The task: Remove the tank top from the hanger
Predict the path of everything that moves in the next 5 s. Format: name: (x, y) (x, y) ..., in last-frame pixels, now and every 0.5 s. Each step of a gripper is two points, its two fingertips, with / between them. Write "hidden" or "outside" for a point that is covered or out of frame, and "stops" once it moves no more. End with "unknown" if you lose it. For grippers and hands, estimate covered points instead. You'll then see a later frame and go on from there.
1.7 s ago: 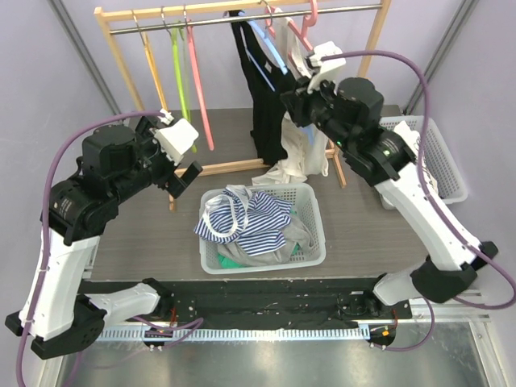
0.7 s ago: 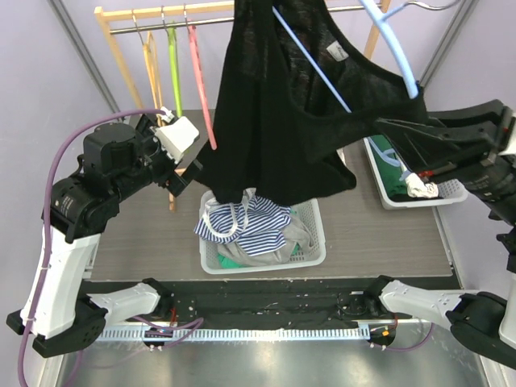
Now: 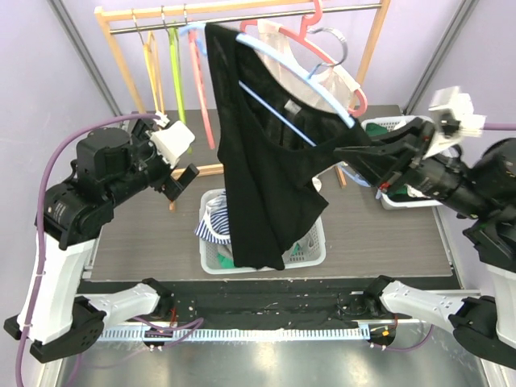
black tank top: (270, 155) (280, 159) (283, 157) (269, 184) (260, 214) (259, 220) (257, 221) (254, 219) (248, 215) (242, 206) (240, 202)
light blue hanger: (284, 95) (308, 102) (308, 98) (278, 147) (258, 193) (252, 201) (248, 201) (243, 198) (235, 193) (227, 178) (224, 171)
robot's left gripper: (163, 142)/(191, 172) (149, 133)/(181, 166) (167, 116)/(197, 151) (167, 128)/(194, 169) (199, 163)/(208, 208) (213, 170)/(217, 212) (216, 183)/(218, 209) (218, 185)/(218, 196) (219, 182)/(219, 183) (204, 159)/(205, 160) (205, 159)/(205, 160)
robot's right gripper: (335, 146)/(337, 142) (335, 164)/(337, 160) (361, 123)/(365, 120) (304, 185)/(306, 182) (306, 214)/(306, 210) (296, 213)/(297, 209) (289, 213)/(289, 210) (289, 205)/(290, 202) (299, 184)/(307, 170) (331, 178)/(348, 162) (277, 181)/(286, 173)

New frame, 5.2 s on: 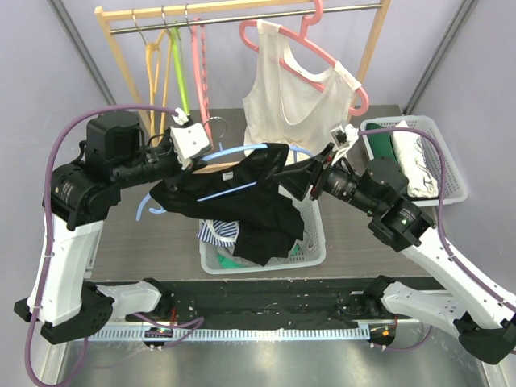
black tank top: (240, 203) (240, 205) (239, 205) (241, 204) (250, 201) (258, 201) (259, 206) (258, 212) (258, 217) (256, 219) (255, 221)
light blue hanger: (225, 173) (223, 174) (222, 175) (222, 175) (222, 177) (218, 182) (217, 184) (219, 185) (223, 187) (231, 191) (239, 194)
robot's left gripper: (206, 161)/(206, 162) (206, 164)/(206, 165) (205, 164)/(205, 165) (205, 164)/(205, 165) (204, 166)/(205, 167) (203, 174)/(203, 176) (200, 174)/(201, 175) (201, 173)/(202, 174) (203, 168)/(203, 170) (214, 166)/(214, 167) (226, 175)/(226, 176)
robot's right gripper: (275, 176)/(284, 168) (272, 176)/(288, 164) (269, 175)/(283, 164) (270, 173)/(270, 172) (303, 160)/(303, 159) (326, 151)/(327, 151) (316, 178)/(316, 178) (321, 193)/(322, 193) (307, 218)/(317, 218) (313, 214)/(330, 193) (329, 188)/(353, 162)

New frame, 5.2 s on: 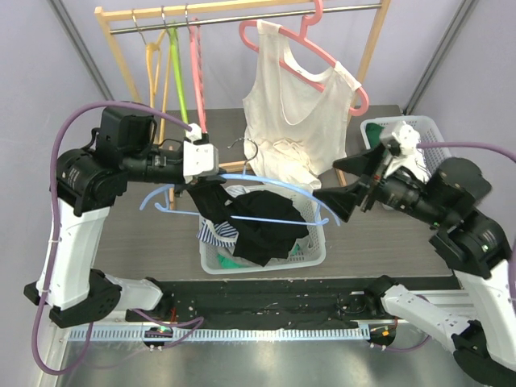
black tank top: (254, 222) (254, 222) (256, 220) (260, 215) (261, 209) (261, 208) (261, 208) (259, 213) (257, 218) (256, 224) (258, 226)
light blue hanger: (242, 196) (241, 199) (251, 199) (276, 188) (292, 174) (297, 173) (297, 173) (303, 158) (309, 142) (315, 126) (283, 91)
robot's left gripper: (226, 178)/(226, 179) (225, 180)/(225, 181) (225, 183)/(225, 184) (200, 127)/(216, 170) (221, 149)/(231, 169) (239, 152)/(246, 164) (244, 151)/(244, 151) (223, 135)/(223, 135) (228, 160)/(228, 160) (233, 197)/(233, 197) (222, 225)/(224, 231)
robot's right gripper: (313, 188)/(332, 162) (302, 211)/(307, 190) (303, 208)/(303, 206) (333, 203)/(334, 200) (342, 192)/(344, 189) (342, 193)/(344, 189) (343, 193)/(345, 189) (358, 209)/(360, 205) (448, 231)/(451, 227) (361, 152)/(365, 150) (314, 111)/(317, 109)

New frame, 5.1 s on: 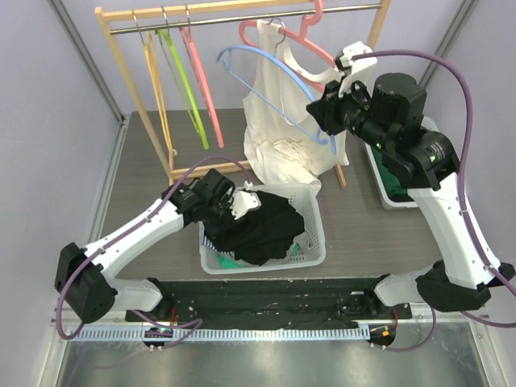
light blue hanger: (279, 87) (259, 75) (253, 71) (248, 65) (247, 59) (240, 62) (233, 67) (226, 71) (222, 75) stops
thick pink hanger: (305, 61) (305, 61) (305, 61) (305, 61) (305, 61) (305, 61) (305, 61) (305, 61) (304, 61) (302, 60) (293, 64)
robot's left gripper: (222, 228)/(225, 233) (231, 207)/(240, 236) (224, 180)/(229, 221) (204, 167)/(214, 209) (192, 165)/(205, 205) (199, 160)/(214, 198) (200, 157)/(216, 193) (200, 152)/(217, 188) (198, 152)/(215, 189) stops
robot's right gripper: (310, 106)/(314, 105) (273, 99)/(277, 96) (278, 89)/(282, 86) (267, 83)/(271, 80) (273, 75)/(277, 73) (257, 85)/(260, 83) (234, 99)/(257, 85) (339, 58)/(382, 47) (316, 66)/(350, 55) (315, 68)/(336, 59) (313, 71)/(316, 70)

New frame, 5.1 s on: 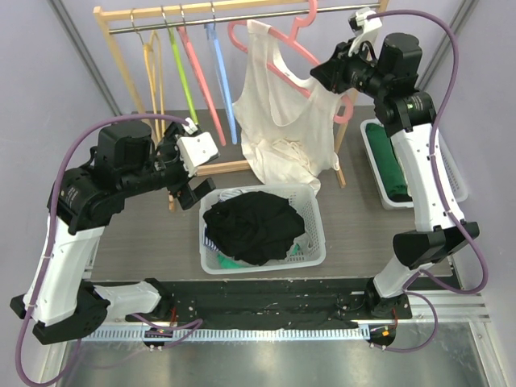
white tank top: (285, 115) (283, 114) (281, 113) (282, 114) (286, 111) (285, 109) (330, 121) (375, 133) (350, 148) (315, 131) (320, 114)
thick pink hanger: (292, 65) (286, 63) (280, 61) (291, 61) (300, 58) (299, 55) (365, 68) (431, 81) (372, 40) (330, 21) (347, 8)
robot's left gripper: (195, 150)/(213, 186) (194, 150)/(213, 186) (194, 150)/(212, 186) (192, 150)/(211, 186) (191, 150)/(210, 186) (187, 149)/(206, 186) (188, 150)/(207, 186) (189, 146)/(208, 183) (182, 148)/(202, 185) (175, 150)/(197, 187) (172, 152)/(195, 188)
robot's right gripper: (312, 71)/(315, 70) (294, 86)/(304, 80) (296, 89)/(299, 88) (308, 79)/(311, 78) (317, 83)/(320, 82) (315, 78)/(318, 77) (333, 128)/(336, 126) (445, 137)/(448, 134) (390, 75)/(393, 72) (339, 20)/(341, 16) outside

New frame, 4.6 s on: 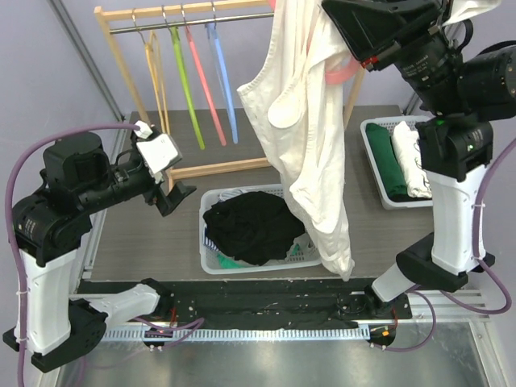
light blue hanger: (222, 76) (225, 76) (224, 76) (221, 71) (210, 74) (221, 71) (216, 74) stops
white tank top: (305, 125) (307, 126) (263, 164) (260, 210) (260, 225) (260, 226) (262, 226) (261, 220) (253, 205) (248, 203) (248, 205)
thick pink hanger: (318, 16) (314, 20) (200, 62) (221, 172) (219, 213) (227, 206) (228, 206) (237, 192) (226, 167) (212, 165) (211, 168)
robot's left gripper: (173, 150)/(196, 187) (173, 152)/(196, 189) (171, 154)/(194, 191) (145, 167)/(171, 212) (178, 157)/(196, 199) (178, 163)/(192, 209) (198, 172)/(204, 209) (196, 189)/(197, 193) (167, 170)/(169, 175) (164, 173)/(166, 177) (166, 177)/(168, 181)
robot's right gripper: outside outside (257, 80)/(258, 78) (265, 181)/(266, 178) (261, 215)/(261, 211) (269, 208)/(269, 205) (273, 208)/(274, 205) (271, 197)/(272, 193) (289, 186)/(315, 152) (313, 187)/(346, 184) (306, 210)/(335, 206)

